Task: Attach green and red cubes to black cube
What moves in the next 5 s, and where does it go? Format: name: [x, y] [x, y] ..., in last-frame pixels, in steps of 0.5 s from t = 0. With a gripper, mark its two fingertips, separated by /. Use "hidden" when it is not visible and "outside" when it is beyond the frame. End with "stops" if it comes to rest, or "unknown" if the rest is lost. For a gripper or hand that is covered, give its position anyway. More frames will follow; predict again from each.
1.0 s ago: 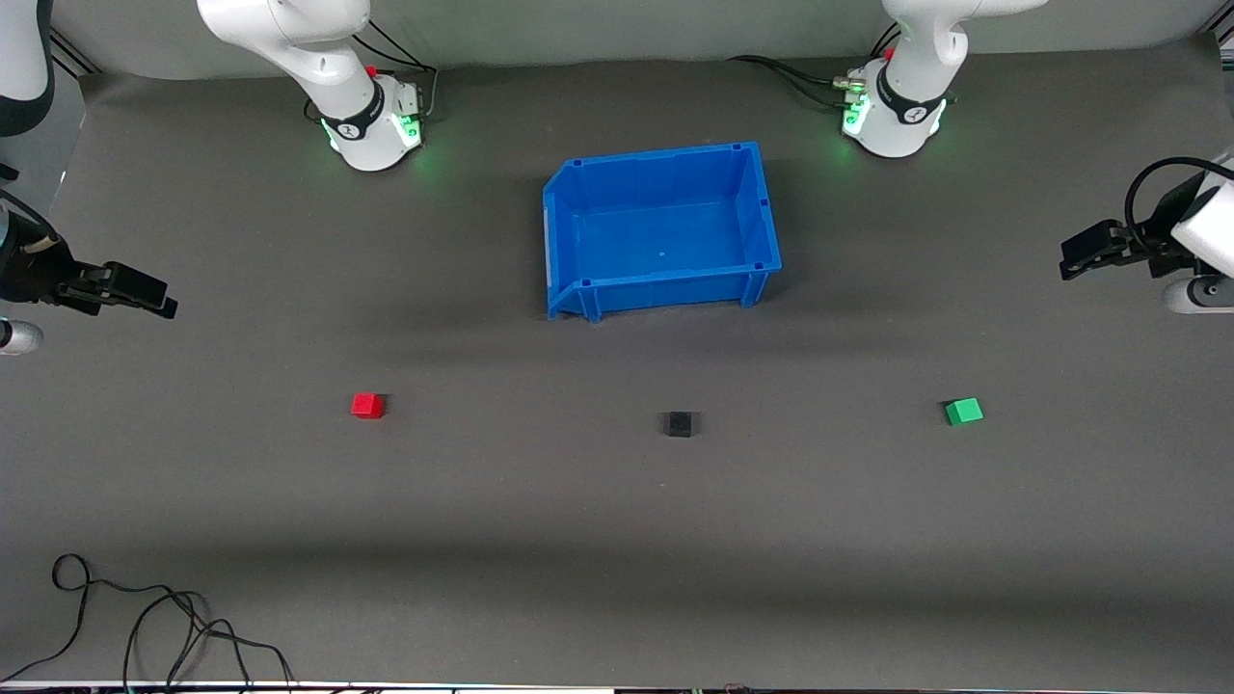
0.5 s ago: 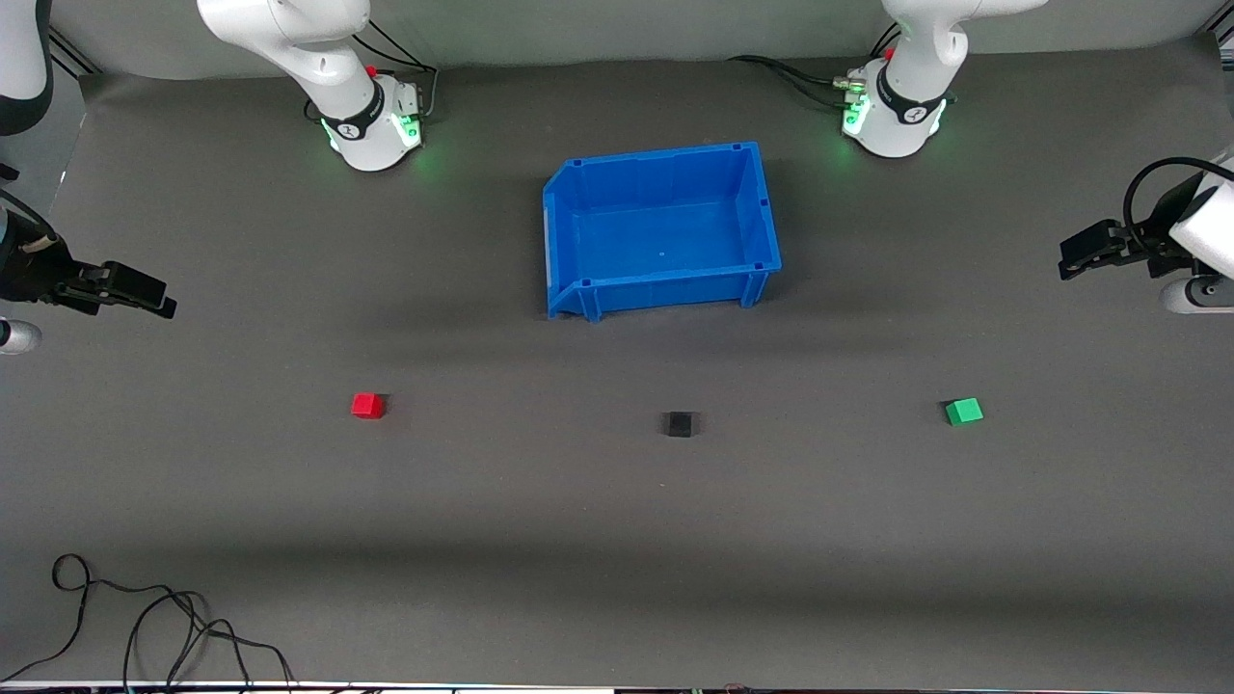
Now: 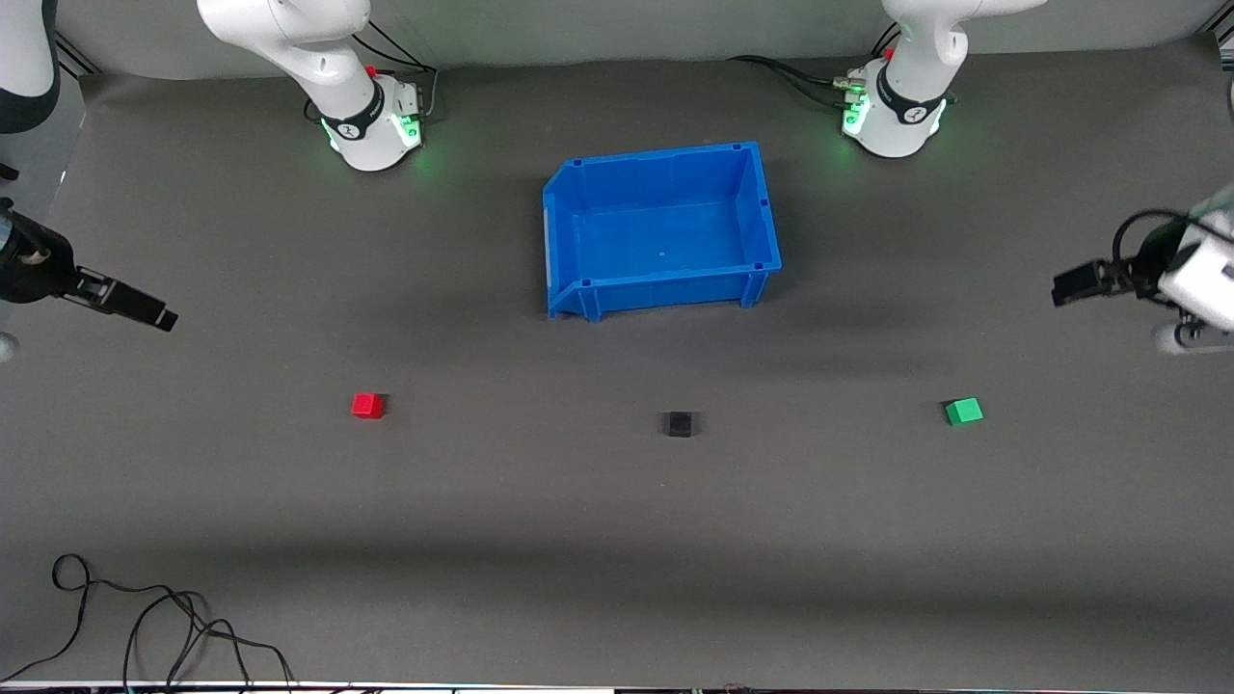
red cube: [368, 405] [368, 405] [368, 405] [368, 405] [368, 405] [374, 407] [408, 418] [463, 430] [546, 431] [597, 426] [623, 423]
green cube: [964, 411] [964, 411] [964, 411] [964, 411] [963, 412] [949, 424] [895, 433] [813, 435] [745, 429] [724, 425] [711, 422]
robot's left gripper: [1057, 298]/[1133, 291] [1013, 374]/[1073, 357] [964, 414]/[1013, 400] [947, 425]/[981, 416] [956, 426]/[975, 421] [948, 442]/[965, 430] [909, 446]/[918, 426] [808, 451]/[810, 430] [751, 444]/[748, 423] [726, 431]/[723, 412] [711, 433]/[709, 413]
robot's right gripper: [109, 303]/[171, 323] [165, 293]/[180, 354] [256, 320]/[261, 382] [327, 352]/[326, 405] [353, 375]/[350, 424] [361, 388]/[359, 418] [377, 402]/[375, 423] [459, 416]/[456, 438] [550, 421]/[547, 443] [609, 412]/[604, 434] [635, 405]/[632, 426]

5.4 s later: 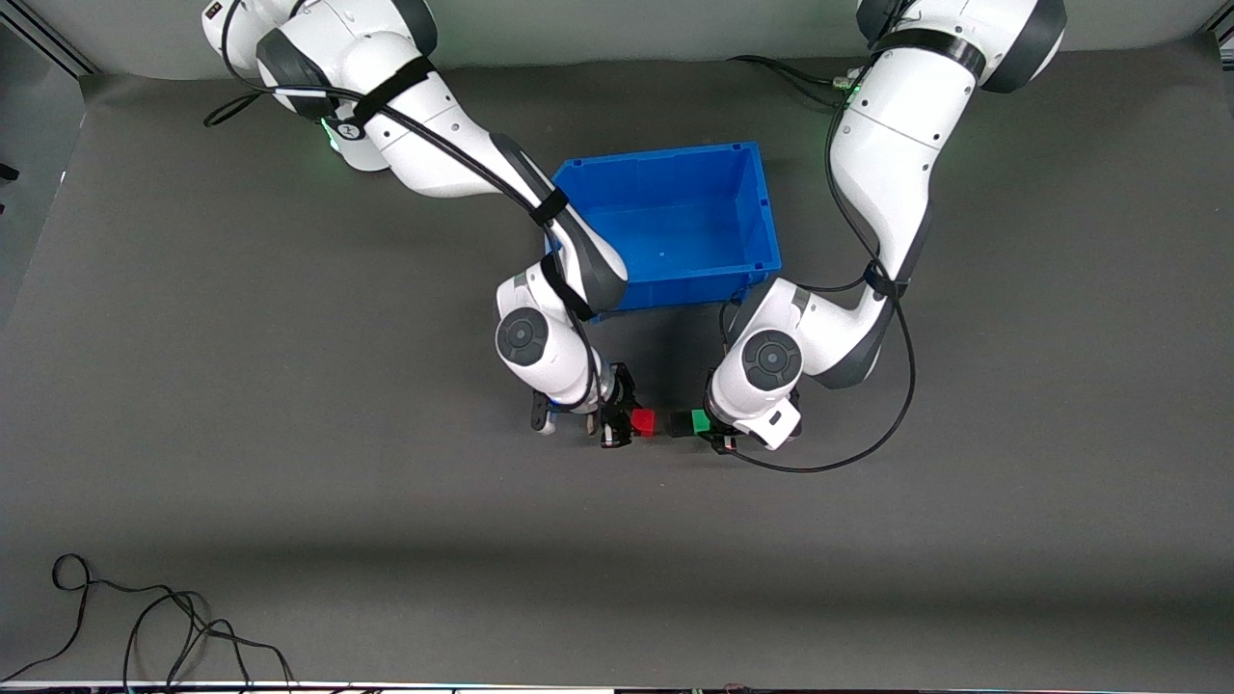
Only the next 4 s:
robot's left gripper: [710, 433]/[708, 414] [705, 432]/[703, 413] [714, 454]/[710, 410] [800, 456]/[817, 400] [895, 416]/[948, 381] [977, 387]/[1042, 372] [1056, 353]/[1131, 341] [1059, 339]/[1137, 331] [1057, 333]/[1135, 326]
robot's right gripper: [636, 412]/[635, 433] [647, 412]/[647, 434] [637, 405]/[638, 455] [530, 389]/[546, 446] [373, 339]/[409, 392] [212, 295]/[272, 325] [103, 306]/[176, 314] [68, 312]/[146, 312] [85, 315]/[156, 315]

